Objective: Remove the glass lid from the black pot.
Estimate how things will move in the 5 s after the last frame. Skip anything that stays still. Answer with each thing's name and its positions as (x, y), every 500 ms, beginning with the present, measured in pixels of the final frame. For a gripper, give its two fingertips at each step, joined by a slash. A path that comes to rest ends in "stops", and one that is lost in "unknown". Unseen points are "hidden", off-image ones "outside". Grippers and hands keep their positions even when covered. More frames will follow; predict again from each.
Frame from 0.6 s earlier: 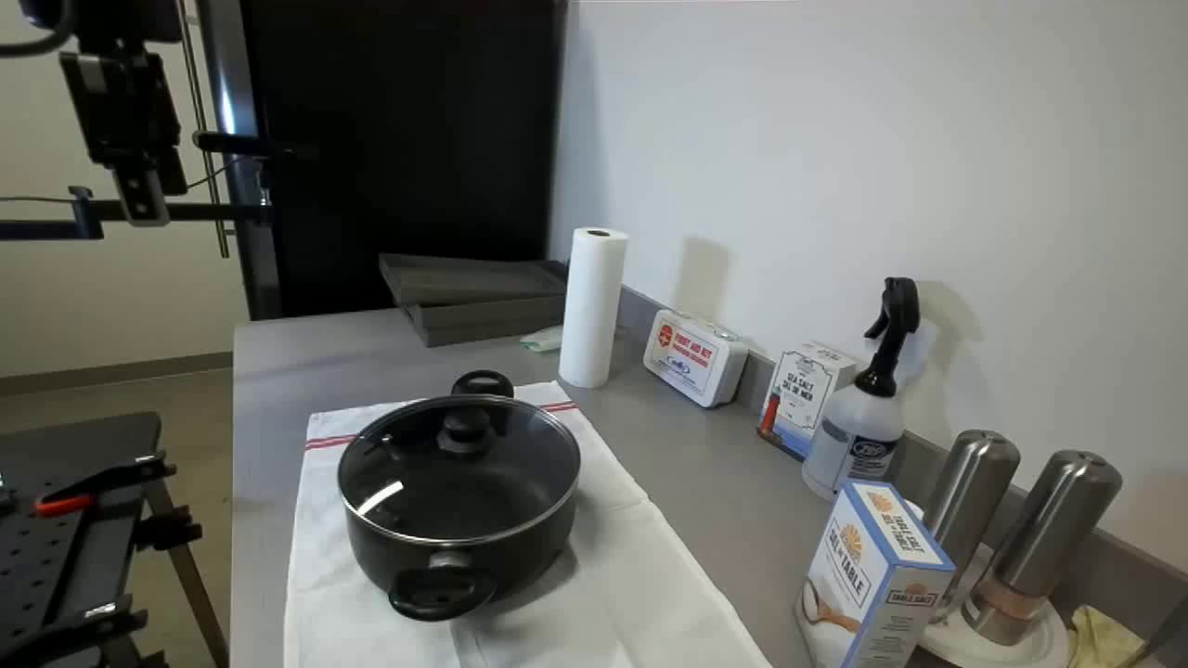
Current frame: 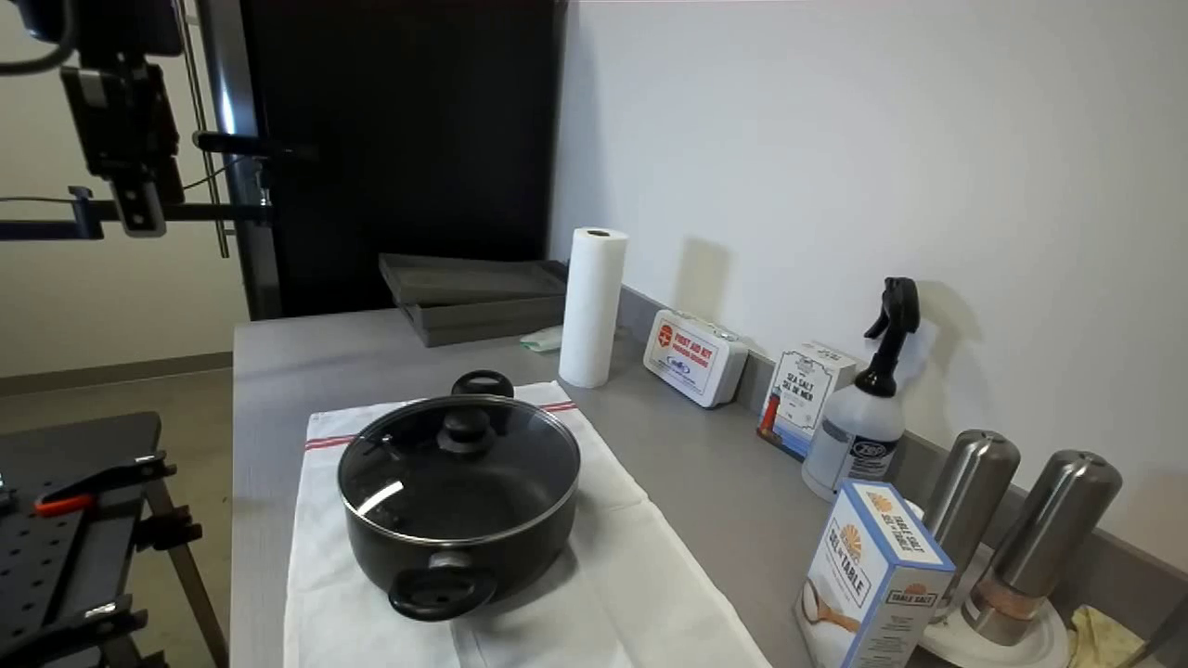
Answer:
gripper: (149, 235)/(171, 206) (155, 229)/(177, 202) (215, 258)/(231, 228) (294, 320)/(303, 284) (357, 369)/(358, 329) (410, 412)/(404, 370) (444, 443)/(436, 398) (457, 457)/(447, 412) (469, 456)/(458, 411) (475, 455)/(464, 417) (475, 448)/(468, 424)

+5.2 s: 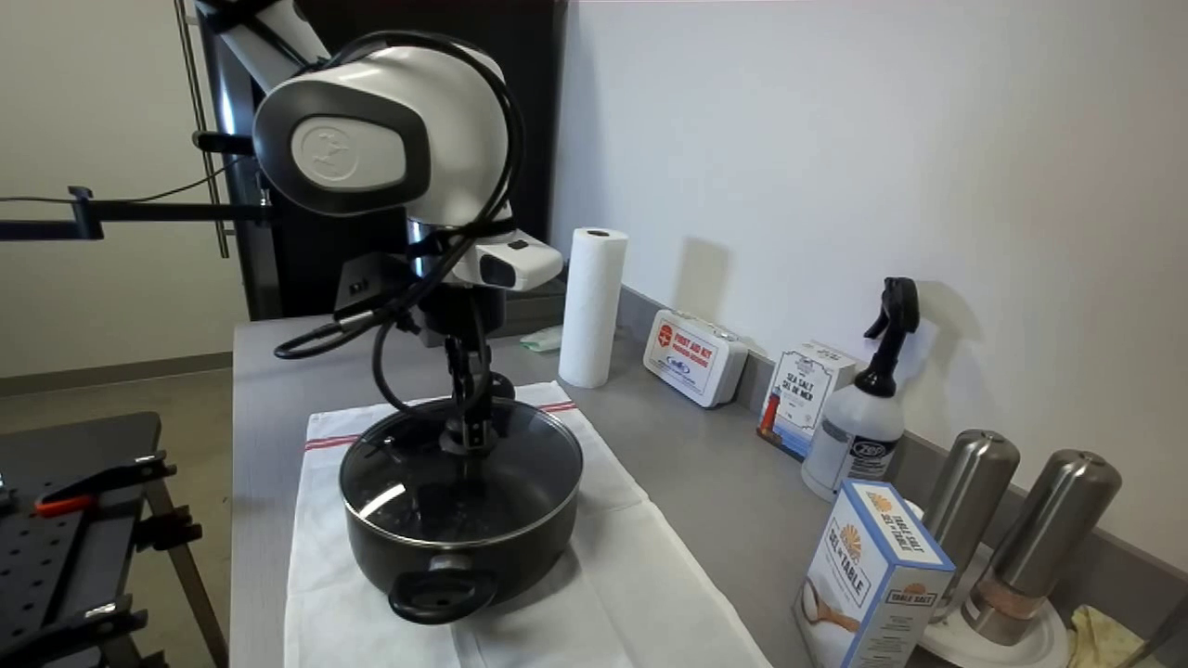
glass lid with black knob: (462, 468) (442, 419) (422, 370) (392, 336) (372, 353) (369, 375) (368, 396) (375, 409) (383, 420) stops
gripper: (475, 448)/(468, 424) (484, 410)/(476, 389) (444, 342)/(434, 327) (410, 310)/(395, 300) (391, 329)/(373, 321) (379, 359)/(360, 349) (382, 380)/(364, 369) (395, 401)/(376, 388) (399, 402)/(380, 389) (414, 395)/(378, 374) (427, 340)/(389, 322)

